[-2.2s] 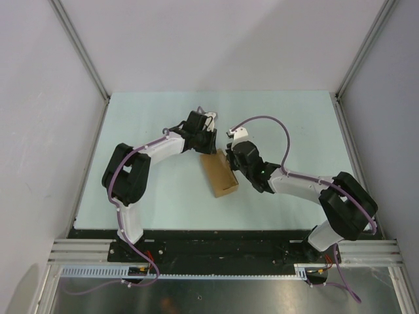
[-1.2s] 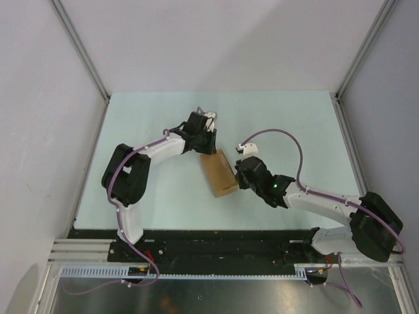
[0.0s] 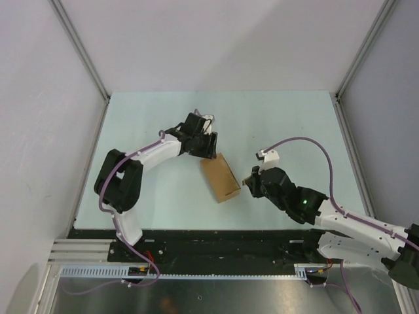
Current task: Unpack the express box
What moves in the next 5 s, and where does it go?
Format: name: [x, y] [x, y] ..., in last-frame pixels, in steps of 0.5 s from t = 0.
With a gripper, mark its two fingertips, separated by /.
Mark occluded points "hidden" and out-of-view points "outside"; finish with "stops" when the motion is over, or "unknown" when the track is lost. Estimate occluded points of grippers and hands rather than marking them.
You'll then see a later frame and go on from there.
brown cardboard box: [221, 178] [220, 177] [224, 170] [228, 167] [231, 176] stops
yellow utility knife: [252, 181] hidden hidden hidden hidden hidden [248, 149] [235, 160] [229, 167] stops
robot's left gripper: [204, 155]/[215, 156] [191, 145]/[205, 144] [204, 134]/[215, 134] [221, 152]/[226, 152] [212, 175]/[218, 176] [207, 171]/[212, 172] [213, 150]/[222, 151] [209, 158]/[220, 157] [212, 162]/[221, 161] stops
robot's right gripper: [248, 181]/[249, 180] [221, 203]/[222, 202] [229, 186]/[230, 185] [247, 172]/[248, 172] [248, 164]/[250, 163] [245, 155]/[246, 154] [245, 146]/[246, 146] [226, 161]/[228, 160] [224, 165]/[226, 165] stops

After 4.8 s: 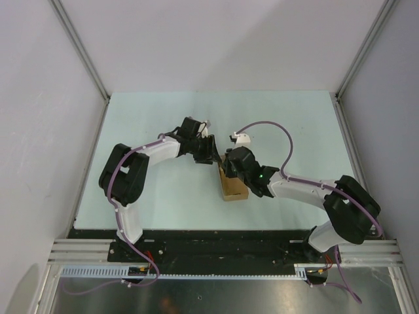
brown cardboard box: [232, 177] [232, 177] [233, 177] [235, 177] [239, 178] [239, 174] [239, 171] [234, 172] [232, 174] [236, 174] [245, 175]
robot's left gripper: [213, 162]/[221, 161] [216, 164]/[220, 162] [216, 164]/[220, 162] [217, 164]/[220, 162] [218, 166]/[221, 164] [211, 163]/[220, 159] [210, 156]/[220, 153] [215, 151]/[225, 151] [223, 141]/[233, 142] [244, 143]/[250, 145] [243, 158]/[249, 160]
robot's right gripper: [224, 165]/[226, 164] [224, 173]/[225, 173] [227, 184]/[229, 184] [229, 191]/[230, 191] [233, 196]/[235, 196] [236, 185]/[237, 184] [239, 172]/[241, 171] [229, 179]/[231, 178] [219, 180]/[220, 179] [218, 188]/[219, 188] [240, 183]/[241, 183]

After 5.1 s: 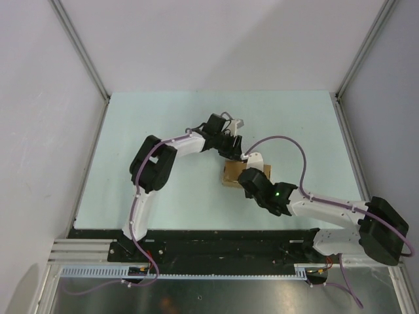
brown cardboard box: [247, 175] [246, 174] [245, 173] [243, 171] [239, 169] [237, 168] [232, 167] [227, 165] stops
yellow utility knife: hidden hidden hidden hidden hidden hidden hidden [255, 160] [252, 162] [253, 165] [261, 165]
robot's left gripper: [238, 159]/[244, 161] [229, 172]/[234, 174] [220, 172]/[225, 174] [221, 161]/[229, 162] [227, 166]/[231, 166] [226, 166]/[226, 166] [217, 171]/[217, 171] [214, 170]/[215, 170] [203, 149]/[217, 149] [216, 143]/[233, 149] [218, 152]/[237, 158]
robot's right gripper: [248, 183]/[249, 183] [262, 176]/[264, 176] [266, 168]/[267, 168] [260, 163]/[261, 163] [256, 158]/[257, 158] [258, 157]/[259, 157] [259, 153]/[261, 153] [255, 156]/[256, 156] [247, 161]/[248, 161] [249, 162]/[250, 162] [260, 162]/[261, 162]

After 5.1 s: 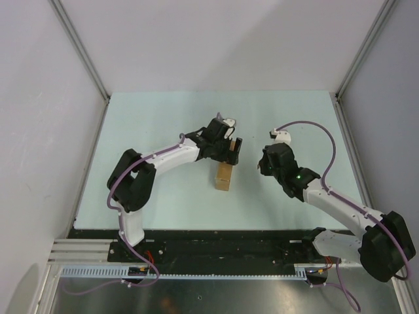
brown cardboard box: [225, 165] [223, 164] [221, 164] [219, 164] [219, 164] [219, 164] [219, 164] [221, 164] [227, 168] [232, 176] [235, 182]
yellow utility knife: [264, 166] [264, 164] [264, 163] [264, 162] [253, 164] [224, 178] hidden hidden hidden hidden hidden
robot's left gripper: [218, 156]/[237, 161] [221, 156]/[233, 161] [206, 157]/[220, 155] [210, 157]/[227, 151] [199, 139]/[221, 136] [206, 108]/[224, 108] [226, 129]/[239, 130] [229, 139]/[238, 138] [229, 151]/[236, 150] [227, 159]/[232, 159] [224, 171]/[230, 170]
robot's right gripper: [262, 162]/[263, 162] [264, 161]/[266, 161] [262, 160]/[263, 160] [261, 159]/[262, 159] [257, 159]/[259, 159] [213, 179]/[214, 178] [202, 181]/[203, 180] [208, 179]/[209, 178] [216, 182]/[218, 181] [233, 188]/[235, 188] [249, 193]/[251, 193]

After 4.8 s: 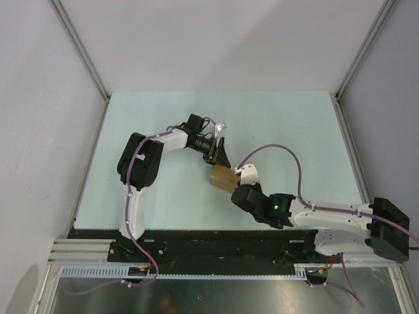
yellow utility knife: hidden hidden hidden [271, 186] [269, 179] [268, 173] [272, 168] [271, 164] [270, 163] [269, 164] [268, 167]
robot's left gripper: [225, 167]/[231, 167] [223, 164]/[230, 165] [228, 151]/[241, 159] [239, 152]/[250, 166] [242, 165]/[252, 181] [237, 172]/[245, 189] [235, 171]/[241, 183] stops
robot's right gripper: [245, 192]/[246, 191] [256, 190]/[257, 189] [262, 188]/[264, 188] [269, 184]/[271, 184] [265, 177]/[266, 177] [264, 171]/[266, 172] [272, 167]/[273, 168] [267, 163]/[268, 163] [264, 160]/[266, 160] [263, 162]/[265, 162] [265, 166]/[266, 167]

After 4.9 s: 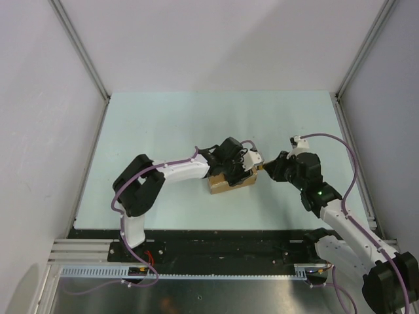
yellow utility knife: [268, 167] [269, 169] [270, 174] [270, 169] [270, 164] [268, 165] [269, 169] [270, 179] [271, 187] [269, 185] [264, 175]
robot's left gripper: [237, 172]/[241, 182] [237, 172]/[242, 182] [238, 171]/[242, 180] [238, 171]/[242, 181] [238, 171]/[242, 181] [238, 171]/[242, 181] [238, 172]/[242, 181] [239, 172]/[243, 181] [237, 166]/[244, 181] [239, 151]/[247, 170] [219, 133]/[232, 146]
robot's right gripper: [265, 166]/[266, 166] [267, 169]/[268, 169] [269, 173]/[271, 174] [267, 162]/[268, 162] [266, 162]/[267, 162] [264, 164]/[265, 164] [266, 168]/[267, 168] [268, 177]/[269, 177] [269, 186]/[271, 186] [266, 184]/[267, 184] [259, 174]/[261, 174]

